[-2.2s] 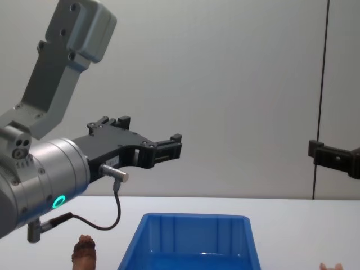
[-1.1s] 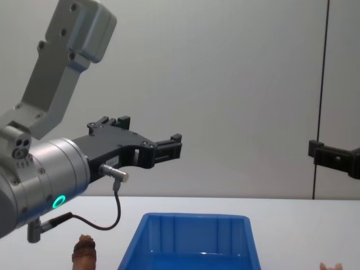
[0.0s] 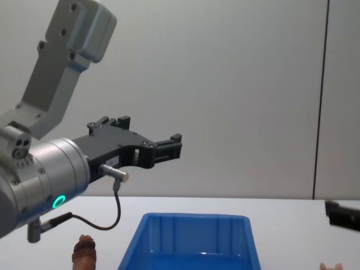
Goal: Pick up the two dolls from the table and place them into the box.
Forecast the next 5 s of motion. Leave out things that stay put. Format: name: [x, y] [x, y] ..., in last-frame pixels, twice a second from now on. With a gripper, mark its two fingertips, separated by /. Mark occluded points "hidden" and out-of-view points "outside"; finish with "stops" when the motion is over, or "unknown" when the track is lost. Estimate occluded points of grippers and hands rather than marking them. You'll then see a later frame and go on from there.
pink toy pig: [331, 268] [331, 268] [331, 268] [330, 267] [329, 266] [329, 248] [304, 209] hidden hidden hidden hidden
right gripper: [329, 209]/[359, 196] [337, 259]/[359, 248] outside outside outside [324, 255]/[347, 243] [297, 225]/[321, 213] [255, 211]/[285, 196] [215, 221]/[254, 201] [175, 231]/[224, 206] [222, 234]/[272, 211]

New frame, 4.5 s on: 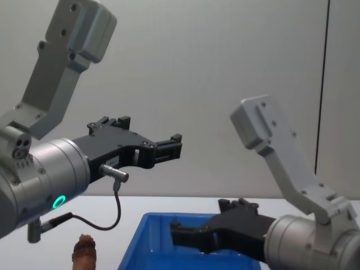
round blue toy: hidden hidden hidden hidden hidden hidden hidden [279, 234] [242, 214] [193, 248] [168, 261]
right gripper: [175, 231]/[224, 206] [222, 234]/[272, 211] [269, 237]/[321, 216] [283, 246]/[327, 231] [289, 257]/[322, 249] [295, 268]/[318, 266] [291, 262]/[305, 260] [269, 221]/[283, 215] [231, 198]/[246, 190] [189, 216]/[214, 202] [196, 216]/[238, 196]

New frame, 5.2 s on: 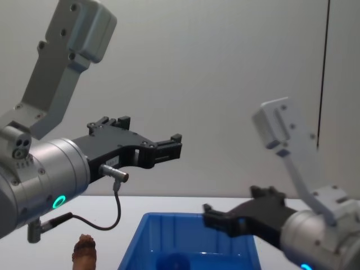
round blue toy: [173, 263] [169, 263] [167, 262] stops
brown toy lion: [84, 255] [84, 255] [84, 255] [84, 255] [84, 255] [84, 255] [84, 255] [84, 255] [76, 255] [74, 247] [84, 211]
left gripper: [126, 122]/[178, 145] [126, 122]/[178, 145] [118, 130]/[171, 151] [92, 156]/[147, 171] [58, 198]/[115, 204] [49, 232]/[102, 235] [52, 248]/[102, 252] [56, 258]/[105, 263] [69, 264]/[94, 267] [66, 257]/[89, 260] [76, 217]/[100, 219]
right gripper: [206, 214]/[255, 193] [269, 210]/[323, 192] [293, 209]/[348, 192] [305, 208]/[359, 191] [308, 208]/[359, 191] stops

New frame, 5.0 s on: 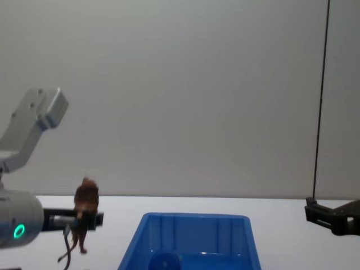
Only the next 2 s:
brown toy lion: [84, 211] [113, 180] [147, 170] [197, 215] [233, 263]
left gripper: [76, 217]/[100, 219] [106, 186]/[128, 188] [137, 165]/[162, 168] [173, 164]/[206, 169] [195, 168]/[234, 176]

